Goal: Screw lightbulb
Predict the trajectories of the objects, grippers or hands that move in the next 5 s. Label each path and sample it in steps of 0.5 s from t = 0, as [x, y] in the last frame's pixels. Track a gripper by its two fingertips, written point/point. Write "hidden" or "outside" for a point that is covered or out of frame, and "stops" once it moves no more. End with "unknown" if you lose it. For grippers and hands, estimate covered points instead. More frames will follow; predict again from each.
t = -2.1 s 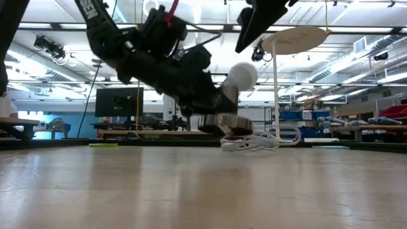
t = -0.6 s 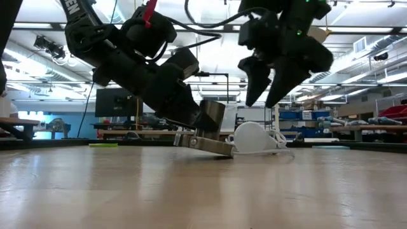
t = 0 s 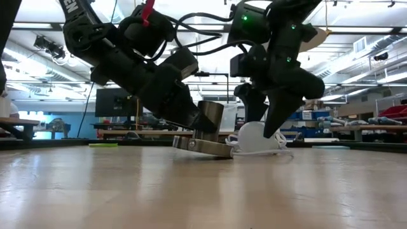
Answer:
white light bulb: [258, 138] [252, 102] [246, 66] [242, 37] hidden hidden hidden [221, 1] stops
metal lamp socket base: [206, 132] [209, 113] [212, 95] [218, 73] [229, 45] [225, 39] [224, 39] stops
white power cord: [261, 142] [261, 141] [262, 139] [263, 135] [269, 127] stops
robot's left gripper: [214, 133]/[214, 132] [213, 134]/[214, 132] [218, 112]/[219, 109] [222, 73]/[224, 68] [236, 44]/[240, 36] [229, 40]/[231, 32] [228, 38]/[231, 30] [228, 39]/[231, 30] [228, 38]/[231, 30] [228, 40]/[230, 32] [229, 37]/[231, 28]
robot's right gripper: [266, 137]/[248, 133] [265, 138]/[246, 134] [259, 105]/[244, 103] outside/[238, 8] outside outside outside outside/[225, 5] outside/[224, 5] outside/[224, 8] outside

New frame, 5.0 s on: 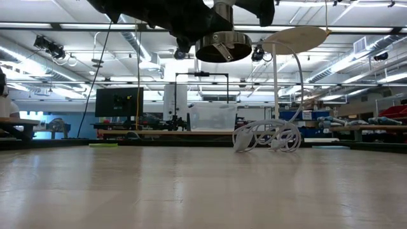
white light bulb: [224, 1] [224, 1] [224, 1] [216, 3] [216, 6] [220, 3] [220, 3] [223, 8] [226, 14] [244, 75] [266, 130]
metal lamp socket base: [223, 36] [223, 37] [221, 44] [217, 48] [218, 50] [219, 46] [219, 46] [216, 55] [213, 64] [204, 89] [198, 107]
white power cord: [270, 127] [270, 127] [271, 129] [271, 130] [271, 130] [270, 129] [270, 130] [269, 132] [269, 135] [270, 137] [266, 140]
robot's left gripper: [229, 37]/[231, 28] [229, 37]/[231, 28] [226, 44]/[228, 36] [223, 49]/[226, 43] [223, 49]/[226, 43] [223, 47]/[227, 41] [224, 48]/[227, 41] [225, 46]/[227, 39] [223, 61]/[225, 55] [210, 87]/[212, 82] [206, 106]/[208, 103]
robot's right gripper: outside outside outside outside/[211, 4] outside/[214, 10] outside/[218, 17] outside/[218, 0] outside outside outside/[232, 7] [254, 12]/[250, 38]

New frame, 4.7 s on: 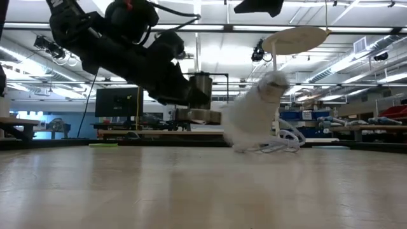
white light bulb: [254, 114] [274, 141] [260, 143] [235, 144] [219, 144] [216, 144] [213, 143] [209, 142] [193, 139] [197, 49] [191, 80]
metal lamp socket base: [198, 102] [197, 111] [195, 131] [209, 137] hidden hidden hidden hidden [207, 137] stops
white power cord: [270, 138] [264, 141] stops
robot's left gripper: [207, 103]/[208, 100] [203, 110]/[205, 108] [198, 135]/[201, 133] [217, 140]/[222, 138] [205, 140]/[210, 140] [189, 113]/[191, 112] [174, 88]/[168, 72] [165, 52]/[146, 24] [166, 42]/[148, 17] [169, 38]/[162, 18] [178, 42]/[173, 27]
robot's right gripper: outside/[235, 11] [266, 32]/[263, 61] [267, 55]/[272, 87] [270, 66]/[281, 100] [239, 63]/[255, 100] [203, 85]/[229, 114] [205, 135]/[235, 145] [213, 146]/[225, 145] [201, 140]/[210, 138] [201, 52]/[212, 55] [192, 82]/[204, 86]

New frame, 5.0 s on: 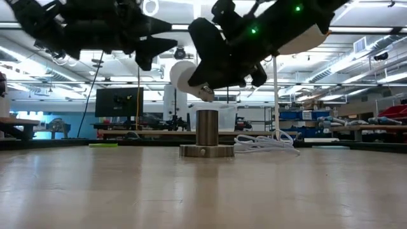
white light bulb: [191, 80] [193, 60] [189, 49] [185, 42] [185, 40] [185, 35] [184, 40] [182, 68] [193, 73] [202, 82] [201, 91]
robot's left gripper: [178, 42]/[173, 27] [183, 41]/[179, 26] [182, 54]/[175, 38] [186, 48]/[177, 32] [185, 48]/[177, 34] [186, 47]/[179, 33] [181, 46]/[174, 33] [182, 74]/[175, 65] [194, 76]/[186, 68] [205, 83]/[194, 76] [204, 91]/[192, 88]
robot's right gripper: [192, 82]/[204, 86] [196, 64]/[206, 67] [192, 52]/[202, 55] [189, 44]/[199, 49] [188, 42]/[198, 47] [190, 41]/[202, 46] [220, 40]/[234, 42] [259, 84]/[260, 84] [262, 83]/[263, 83] [278, 62]/[279, 62] [278, 67]/[278, 67]

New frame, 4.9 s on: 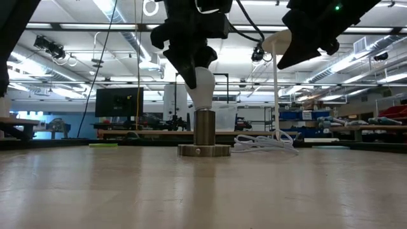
white light bulb: [201, 91] [203, 91] [206, 90] [206, 90] [202, 88] [205, 83] [207, 81] [203, 86] stops
metal lamp socket base: [204, 137] [206, 137] [209, 137] [210, 137] [207, 137] [209, 137] [211, 137] stops
robot's left gripper: [204, 91]/[192, 88] [204, 92]/[192, 89] [208, 89]/[195, 89] [209, 89]/[196, 88] [205, 90]/[191, 84] [202, 90]/[190, 84] [209, 82]/[197, 75] [208, 87]/[196, 82] [211, 87]/[198, 82] [217, 74]/[205, 66] [219, 41]/[211, 31]

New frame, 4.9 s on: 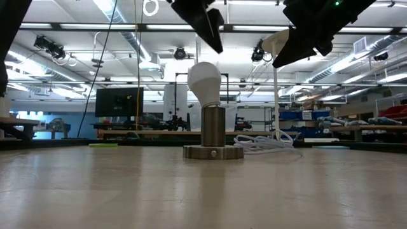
white light bulb: [205, 88] [205, 88] [205, 88] [206, 88] [206, 88] [209, 89] [209, 88] [209, 86] [208, 84] [208, 80] [210, 78]
robot's left gripper: [219, 51]/[209, 40] [212, 9]/[211, 6] outside [160, 67]/[160, 67] [195, 78]/[195, 78] [195, 80]/[195, 80] [195, 82]/[195, 82] [194, 77]/[194, 77] [192, 82]/[192, 81] [192, 74]/[192, 74] [191, 77]/[191, 77]
robot's right gripper: [274, 66]/[274, 66] [269, 70]/[269, 70] [234, 69]/[235, 69] [218, 81]/[218, 81] [213, 87]/[213, 87] [212, 83]/[212, 83] [212, 83]/[212, 83] [212, 82]/[212, 82] [210, 74]/[210, 74] [212, 72]/[212, 72] [212, 66]/[213, 66]

